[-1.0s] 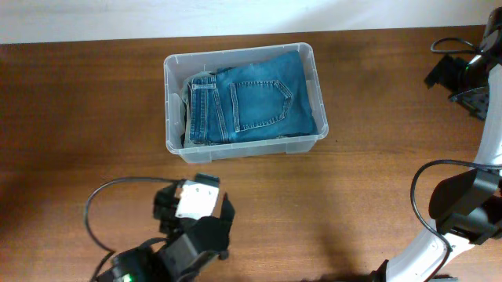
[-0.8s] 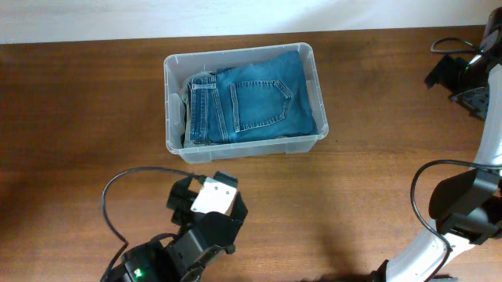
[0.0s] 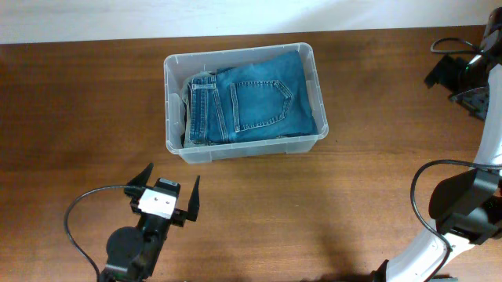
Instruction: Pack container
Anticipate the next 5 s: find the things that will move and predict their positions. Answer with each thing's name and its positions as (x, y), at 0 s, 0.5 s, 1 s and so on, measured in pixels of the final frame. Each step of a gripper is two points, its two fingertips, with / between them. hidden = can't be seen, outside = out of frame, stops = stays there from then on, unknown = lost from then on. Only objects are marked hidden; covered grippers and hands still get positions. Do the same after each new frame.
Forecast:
robot's left gripper: (153, 166)/(197, 178) (138, 172)/(183, 180) (137, 178)/(180, 186) stops
robot's right gripper: (431, 86)/(466, 112) (431, 86)/(466, 112) (431, 86)/(466, 112) (431, 86)/(466, 112) (431, 86)/(466, 112) (429, 75)/(467, 101) (427, 89)/(477, 115) (410, 148)/(454, 166) (373, 159)/(410, 165) (362, 165)/(399, 166) (356, 167)/(392, 166)

